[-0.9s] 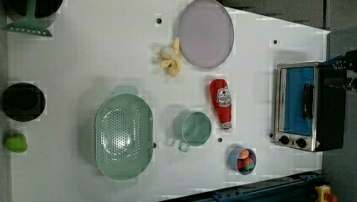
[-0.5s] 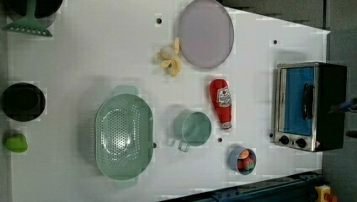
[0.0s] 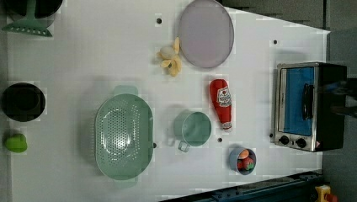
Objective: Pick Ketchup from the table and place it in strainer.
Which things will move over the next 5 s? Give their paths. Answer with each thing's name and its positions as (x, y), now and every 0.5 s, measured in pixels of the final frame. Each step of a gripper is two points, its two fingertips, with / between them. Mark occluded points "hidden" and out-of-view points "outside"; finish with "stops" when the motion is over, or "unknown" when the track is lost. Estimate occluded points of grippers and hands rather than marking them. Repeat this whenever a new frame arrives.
red plush ketchup bottle: (221, 102) (221, 102) (221, 102) (221, 102) (221, 102) (223, 101) (243, 101) (263, 99) (223, 113) (172, 127) (149, 130)
black two-finger gripper: (318, 89)/(330, 109) (257, 104)/(264, 103) (241, 101)/(246, 101) (224, 106)/(228, 106) (214, 110)/(218, 109) (216, 108)/(220, 107) (236, 109)/(241, 109) (252, 109)/(259, 110) (212, 125)/(220, 127) (160, 138)/(167, 140) (143, 137)/(150, 139)

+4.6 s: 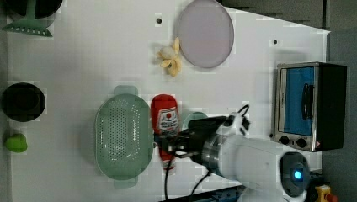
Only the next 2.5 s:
red plush ketchup bottle: (166, 129) (147, 131) (128, 132) (123, 133) stops
black two-finger gripper: (154, 139)/(161, 141) (142, 136)/(149, 138) (130, 133)/(137, 135) (176, 117)/(187, 125) (241, 96)/(257, 114) (282, 83)/(302, 106)

